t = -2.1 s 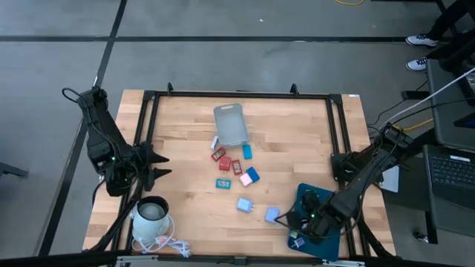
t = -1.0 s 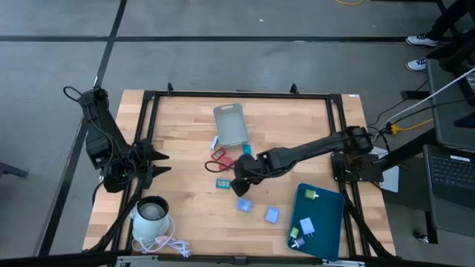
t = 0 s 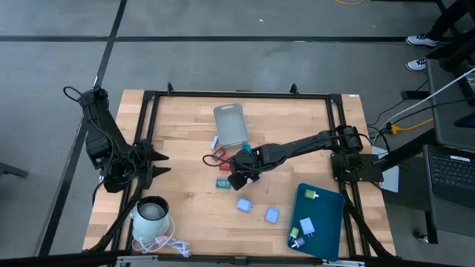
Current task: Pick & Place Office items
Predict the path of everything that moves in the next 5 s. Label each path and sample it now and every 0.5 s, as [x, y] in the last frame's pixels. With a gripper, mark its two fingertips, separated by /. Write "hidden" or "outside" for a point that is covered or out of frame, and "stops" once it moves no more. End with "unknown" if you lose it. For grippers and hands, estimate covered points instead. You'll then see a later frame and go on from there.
pink charger: [246, 179] hidden hidden hidden hidden hidden hidden hidden hidden [301, 208] [301, 208]
dark blue eraser: [252, 174] hidden hidden hidden hidden [269, 159] stops
robot's left gripper: [169, 159]/[171, 169] [169, 159]/[171, 169] [169, 159]/[171, 169] [169, 159]/[171, 169] [170, 158]/[171, 168] [170, 158]/[172, 167] [170, 157]/[172, 167] [169, 159]/[171, 169] [180, 161]/[181, 172] [200, 149]/[207, 158] [218, 157]/[228, 163]
robot's right gripper: [239, 180]/[248, 174] [241, 187]/[250, 181] [241, 185]/[248, 180] [232, 183]/[239, 179] [260, 181]/[268, 176] [301, 219]/[311, 217] [305, 226]/[318, 224] [289, 223]/[303, 220] [260, 194]/[272, 190] [256, 191]/[267, 186] [264, 166]/[275, 160]

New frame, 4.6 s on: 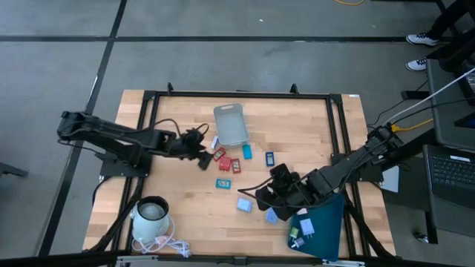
red charger: [225, 164] [225, 164] [225, 164] [225, 164] [227, 167] [227, 168] hidden [283, 174] [288, 179] [297, 188] [306, 196]
robot's left gripper: [207, 148]/[214, 155] [221, 157]/[230, 164] [220, 162]/[231, 168] [221, 160]/[232, 165] [221, 167]/[232, 172] [224, 166]/[232, 171] [227, 161]/[234, 167] [267, 165]/[271, 173] [296, 181]/[297, 188] [317, 188]/[316, 195] [314, 190]/[313, 199]
robot's right gripper: [257, 191]/[268, 185] [267, 162]/[277, 154] [275, 155]/[284, 145] [274, 156]/[283, 145] [273, 154]/[282, 143] [273, 152]/[281, 141] [271, 148]/[280, 137] [277, 128]/[287, 119] [307, 108]/[317, 100] [306, 110]/[316, 102] [306, 111]/[315, 103]

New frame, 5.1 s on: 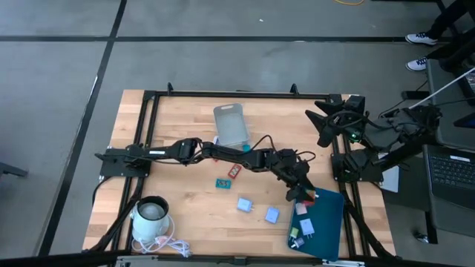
pink charger: [301, 208] [298, 219] stops
light blue charger: [244, 205] [244, 205] [244, 205] [244, 205] [244, 205] hidden hidden hidden [248, 204] [251, 196] [249, 188]
robot's left gripper: [314, 190]/[313, 200] [306, 179]/[304, 190] [248, 139]/[245, 153] [231, 141]/[231, 157] [200, 152]/[202, 165] [192, 151]/[192, 163] [192, 154]/[192, 166] [191, 154]/[192, 166] [191, 154]/[191, 166] [191, 154]/[192, 166] [195, 158]/[196, 170]
robot's right gripper: [306, 111]/[315, 103] [305, 113]/[314, 104] [299, 123]/[307, 112] [259, 163]/[266, 150] [244, 182]/[252, 171] [243, 206]/[251, 197] [236, 206]/[243, 195] [236, 212]/[242, 200] [242, 210]/[248, 198] [245, 201]/[250, 189] [239, 192]/[245, 181]

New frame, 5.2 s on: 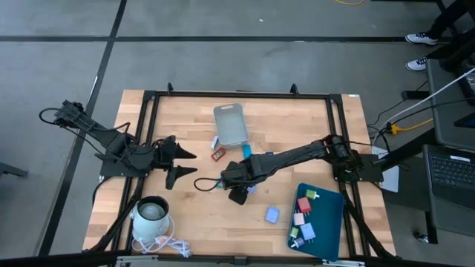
robot's right gripper: [239, 188]/[245, 176] [244, 194]/[251, 183] [248, 193]/[255, 184] [249, 190]/[250, 188] [245, 191]/[252, 182] [247, 188]/[253, 182] [243, 187]/[250, 180] [246, 180]/[252, 171] [247, 177]/[253, 165] [244, 180]/[249, 169] [245, 178]/[249, 169]

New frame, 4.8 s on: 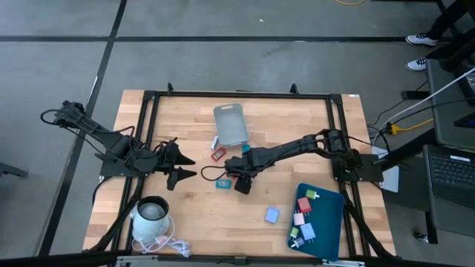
robot's left gripper: [195, 163]/[197, 173] [196, 161]/[197, 171] [198, 156]/[200, 167] [199, 156]/[200, 167] [205, 163]/[206, 174] [208, 165]/[209, 177] [209, 166]/[209, 177] [210, 168]/[209, 180] [211, 168]/[209, 180] [211, 170]/[209, 181] [211, 173]/[207, 185]
robot's right gripper: [245, 180]/[249, 169] [246, 177]/[250, 169] [264, 182]/[272, 175] [303, 226]/[314, 222] [306, 238]/[319, 234] [299, 237]/[315, 233] [254, 215]/[267, 216] [255, 219]/[269, 220] [266, 218]/[281, 220] [263, 213]/[278, 215] [262, 221]/[276, 224]

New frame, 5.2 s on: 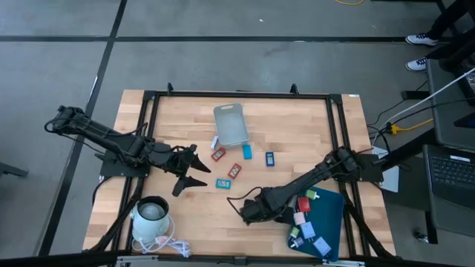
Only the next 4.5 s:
light blue charger: hidden [270, 209] [269, 208] hidden hidden hidden hidden hidden [315, 222] [315, 222]
robot's left gripper: [211, 173]/[207, 185] [212, 168]/[209, 180] [212, 165]/[210, 177] [213, 165]/[210, 176] [213, 164]/[211, 175] [213, 163]/[211, 175] [213, 163]/[211, 175] [212, 164]/[210, 175] [212, 160]/[212, 171] [213, 158]/[212, 169]
robot's right gripper: [260, 216]/[274, 219] [260, 211]/[275, 213] [260, 208]/[270, 209] [255, 201]/[265, 201] [264, 195]/[274, 194] [306, 220]/[318, 219] [313, 226]/[324, 225] [319, 219]/[330, 217] [324, 214]/[334, 212] [315, 216]/[333, 212]

